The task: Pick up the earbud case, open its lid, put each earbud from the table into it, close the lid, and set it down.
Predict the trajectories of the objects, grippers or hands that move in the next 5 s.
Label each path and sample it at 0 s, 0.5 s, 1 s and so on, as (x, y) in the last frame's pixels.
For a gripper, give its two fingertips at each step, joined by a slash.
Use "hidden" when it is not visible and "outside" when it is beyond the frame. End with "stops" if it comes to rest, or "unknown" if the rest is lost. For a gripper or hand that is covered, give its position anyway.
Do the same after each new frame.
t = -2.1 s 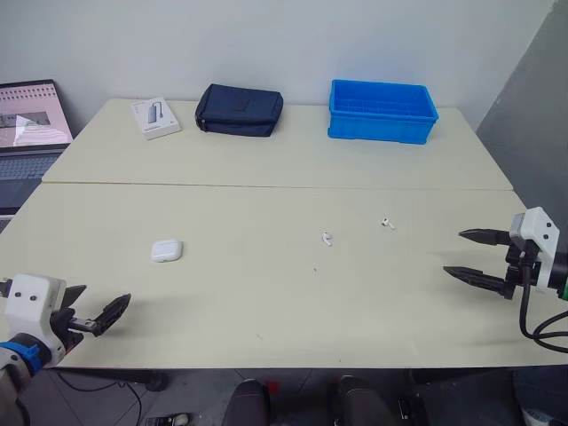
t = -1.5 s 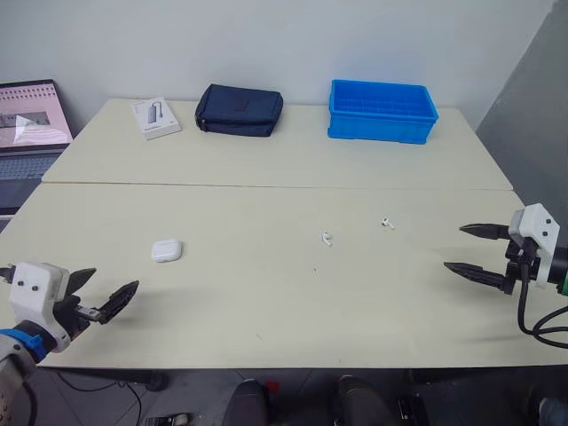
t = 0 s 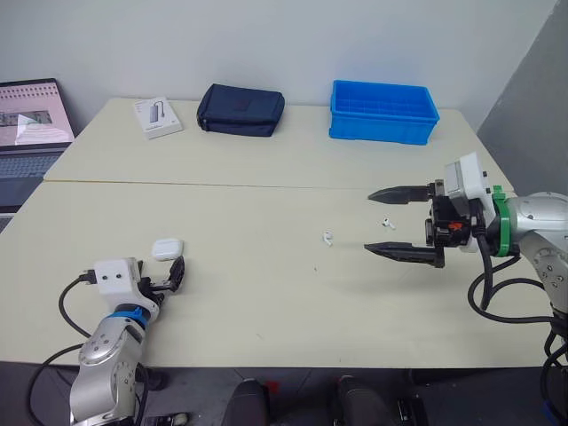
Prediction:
white earbud case: (168, 249) (168, 249) (170, 249) (221, 250) (304, 252) (320, 253) (321, 253) (332, 259) (331, 265) (328, 271) (327, 275)
left gripper: (141, 261)/(182, 256) (146, 253)/(186, 250) (152, 250)/(187, 249) (209, 246)/(233, 258) (299, 239)/(311, 270) (317, 237)/(327, 272) (315, 235)/(325, 272) (291, 246)/(302, 285) (297, 252)/(306, 291) (308, 254)/(317, 294) (317, 259)/(324, 294)
right gripper: (367, 197)/(364, 246) (356, 205)/(357, 254) (355, 210)/(357, 258) (345, 223)/(342, 261) (325, 245)/(317, 264) (323, 252)/(314, 265) (325, 256)/(319, 266) (336, 258)/(331, 271) (336, 261)/(332, 277) (333, 264)/(331, 282) (331, 266)/(331, 287)

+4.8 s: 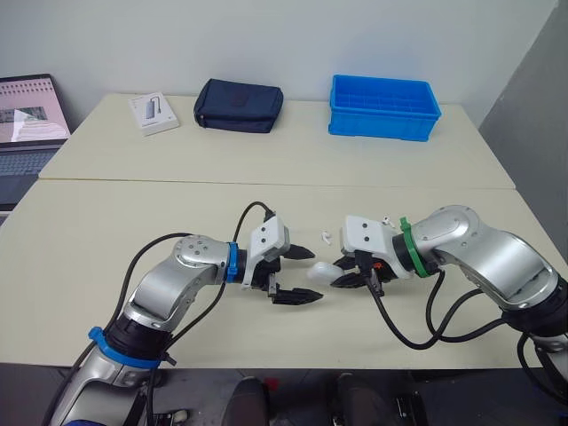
white earbud case: (326, 274) (328, 276) (327, 275) (322, 273) (319, 276) (318, 277) (317, 275) (316, 274) (290, 247) (266, 228) (254, 226)
left gripper: (315, 256)/(323, 296) (320, 265)/(325, 291) (321, 270)/(326, 285) (317, 270)/(323, 285) (315, 272)/(320, 287) (314, 272)/(319, 288) (313, 271)/(318, 286) (312, 272)/(317, 288) (286, 250)/(293, 261) (263, 233)/(272, 241) (252, 232)/(262, 239)
right gripper: (331, 265)/(330, 285) (332, 267)/(331, 291) (335, 256)/(336, 289) (329, 243)/(331, 283) (326, 236)/(326, 276) (326, 236)/(326, 276) (319, 239)/(319, 280) (317, 233)/(316, 273) (348, 235)/(346, 276) (375, 232)/(369, 272) (389, 220)/(375, 257)

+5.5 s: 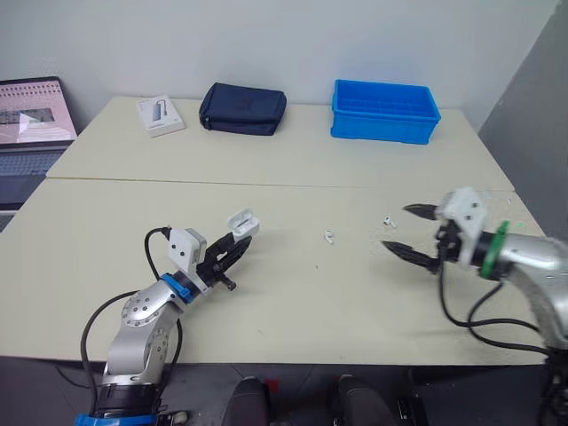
white earbud case: (243, 225) (249, 224) (255, 224) (262, 225) (268, 230) (272, 233) (273, 233) (275, 234) (277, 234) (281, 231) (286, 226)
white earbud: (328, 239) (328, 239) (328, 239) (342, 253) (392, 295) (425, 321) (428, 322) (427, 321) (416, 311) (373, 276) (342, 255)
left gripper: (241, 230)/(252, 237) (247, 230)/(258, 237) (253, 229)/(263, 236) (260, 231)/(270, 238) (266, 235)/(275, 243) (270, 238)/(279, 246) (271, 238)/(280, 247) (274, 240)/(282, 248) (275, 239)/(284, 247) (278, 236)/(287, 245) (283, 231)/(292, 240)
right gripper: (402, 208)/(381, 241) (374, 218)/(358, 242) (347, 228)/(334, 242) (337, 248)/(333, 255) (382, 290)/(384, 300) (408, 309)/(417, 330) (414, 298)/(425, 335) (420, 298)/(425, 330) (411, 305)/(411, 316) (368, 270)/(367, 281) (339, 248)/(336, 258)

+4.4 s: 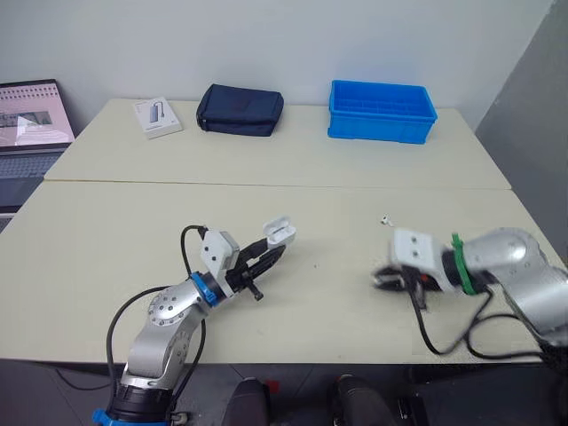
white earbud case: (280, 233) (285, 227) (290, 221) (295, 216) (297, 216) (296, 218) (295, 219) (295, 221) (295, 222) (296, 224) (297, 228)
white earbud: (379, 280) (348, 259) (317, 237) (287, 216) (292, 221) (292, 224) (291, 225) (291, 226) (292, 228) (292, 229) (294, 233)
white earbud: (389, 223) (389, 223) (389, 223) (389, 223) (389, 223) (389, 223) (389, 223) (388, 225) (387, 228) (385, 231) (431, 311)
left gripper: (277, 237)/(286, 246) (282, 232)/(291, 241) (287, 227)/(296, 236) (292, 223)/(301, 232) (294, 223)/(303, 232) (293, 224)/(303, 232) (292, 225)/(302, 234) (292, 226)/(302, 235) (293, 228)/(303, 236) (294, 229)/(304, 237) (295, 233)/(304, 242)
right gripper: (374, 274)/(374, 286) (345, 252)/(342, 263) (316, 230)/(311, 240) (288, 208)/(280, 217) (314, 203)/(296, 223) (403, 221)/(378, 243) (461, 225)/(432, 250) (446, 221)/(422, 244) (415, 224)/(400, 239) (384, 227)/(378, 234) (423, 305)/(425, 316)

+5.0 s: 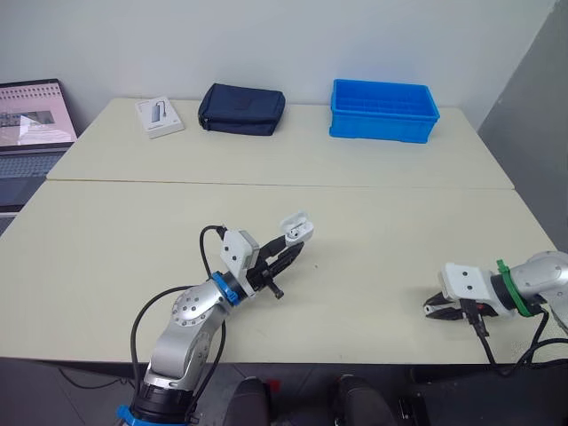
white earbud case: (297, 228) (296, 231) (296, 233) (297, 235) (298, 238) (299, 236) (301, 229) (303, 225) (304, 224) (304, 224) (326, 241)
white earbud: (294, 233) (292, 237) (292, 238) (293, 240) (294, 243) (295, 241) (298, 234) (299, 230) (301, 229) (299, 230) (320, 243)
white earbud: (431, 311) (433, 315) (434, 316) (435, 317) (433, 316) (394, 286) (333, 238) (314, 221) (311, 217) (311, 223) (333, 239)
left gripper: (295, 233)/(304, 242) (293, 236)/(303, 245) (293, 238)/(303, 246) (294, 239)/(304, 248) (295, 242)/(304, 251) (296, 241)/(305, 250) (299, 234)/(308, 243) (302, 229)/(311, 238) (304, 229)/(313, 238) (302, 230)/(311, 239) (320, 244)/(329, 255)
right gripper: (423, 305)/(425, 316) (424, 311)/(428, 322) (428, 300)/(433, 324) (429, 293)/(435, 327) (424, 302)/(427, 326) (389, 281)/(389, 292) (330, 230)/(327, 241) (313, 213)/(308, 224) (311, 209)/(304, 219) (318, 211)/(303, 234) (375, 186)/(362, 210)

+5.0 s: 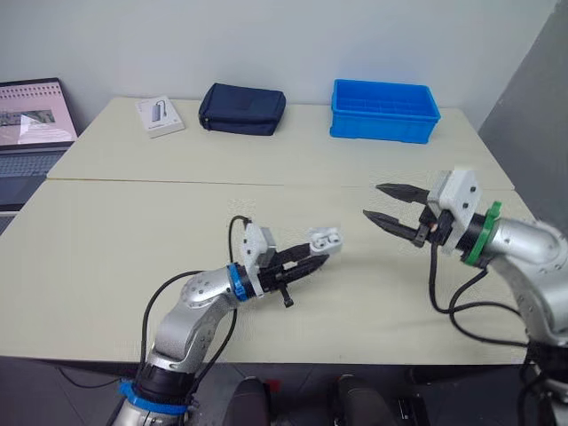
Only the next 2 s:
white earbud case: (326, 241) (345, 264) (343, 272) (328, 259) (309, 262)
white earbud: (320, 243) (338, 266) hidden hidden hidden
white earbud: (333, 239) (353, 265) hidden hidden hidden
left gripper: (320, 244)/(329, 255) (339, 265)/(345, 282) (338, 269)/(344, 284) (326, 263)/(330, 267) (302, 270)/(306, 274)
right gripper: (375, 186)/(362, 210) (351, 245)/(351, 248) (346, 267)/(345, 271) (355, 254)/(354, 257) (360, 260)/(360, 264)

